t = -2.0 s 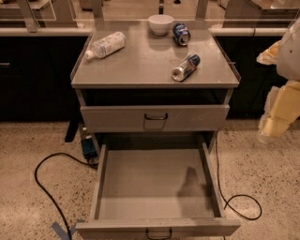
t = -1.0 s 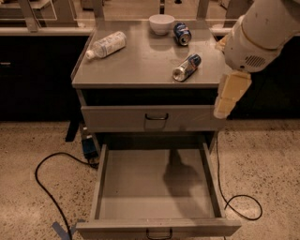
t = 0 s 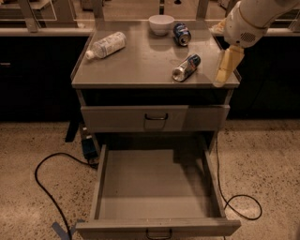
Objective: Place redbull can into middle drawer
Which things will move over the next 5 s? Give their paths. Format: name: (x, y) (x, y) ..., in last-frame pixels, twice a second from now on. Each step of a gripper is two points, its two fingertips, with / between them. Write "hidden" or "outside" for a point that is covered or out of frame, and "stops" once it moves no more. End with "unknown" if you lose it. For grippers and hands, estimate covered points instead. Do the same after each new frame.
robot gripper: (218, 85)/(211, 30) (217, 84)/(210, 30) (211, 79)/(207, 27) (204, 75)/(204, 25) (202, 77)/(200, 29) (199, 78)/(197, 33) (192, 79)/(185, 32) (189, 80)/(177, 34) (191, 79)/(176, 35) (196, 77)/(189, 30) (199, 79)/(195, 33)

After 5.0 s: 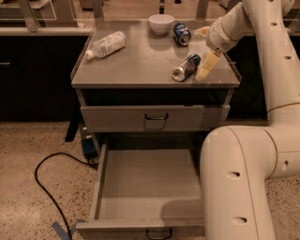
robot gripper: (199, 79)/(195, 33) (196, 85)/(190, 40) (194, 86)/(189, 42) (193, 86)/(190, 43) (193, 87)/(190, 45) (189, 87)/(186, 47) (186, 88)/(182, 48) (184, 89)/(181, 51) (183, 88)/(183, 53) (181, 84)/(180, 57) (176, 81)/(176, 58)

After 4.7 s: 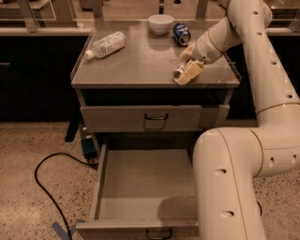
blue and silver Red Bull can: (187, 68) (184, 67) (180, 65) (177, 63) (177, 63) (175, 53) (176, 42) (176, 42) (175, 49) (176, 50) (186, 52)
robot gripper: (180, 83)/(180, 59) (174, 79)/(174, 58) (168, 76)/(168, 58) (163, 73)/(163, 58) (162, 73)/(162, 58) (160, 65)/(158, 49) (160, 55)/(158, 37) (161, 55)/(157, 37) (160, 62)/(156, 45) (159, 60)/(156, 44) (167, 57)/(166, 44)

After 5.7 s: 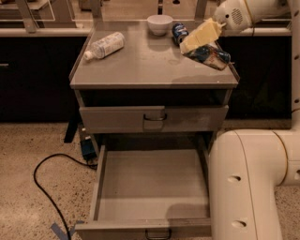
blue and silver Red Bull can: (207, 56) (213, 72) (218, 88) (214, 93) (204, 113) (193, 139) (188, 147) (187, 151) (184, 162) (180, 166) (175, 171)
robot gripper: (182, 50)/(186, 44) (191, 60)/(194, 59) (199, 70)/(201, 74) (194, 76)/(197, 80) (185, 96)/(188, 99) (174, 126)/(177, 126) (168, 136)/(171, 135) (167, 139)/(170, 139) (165, 150)/(168, 151) (161, 156)/(165, 157) (158, 162)/(161, 162)

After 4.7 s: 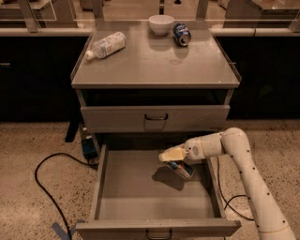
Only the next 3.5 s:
blue and silver Red Bull can: (178, 168) (174, 172) (170, 177) (168, 180) (169, 183) (169, 183) (169, 183) (170, 182)
robot gripper: (160, 158)/(164, 158) (156, 163)/(160, 163) (153, 169)/(156, 168) (151, 173)/(155, 172) (153, 176)/(156, 174) (152, 176)/(155, 174) (153, 175)/(156, 174) (152, 175)/(158, 173)

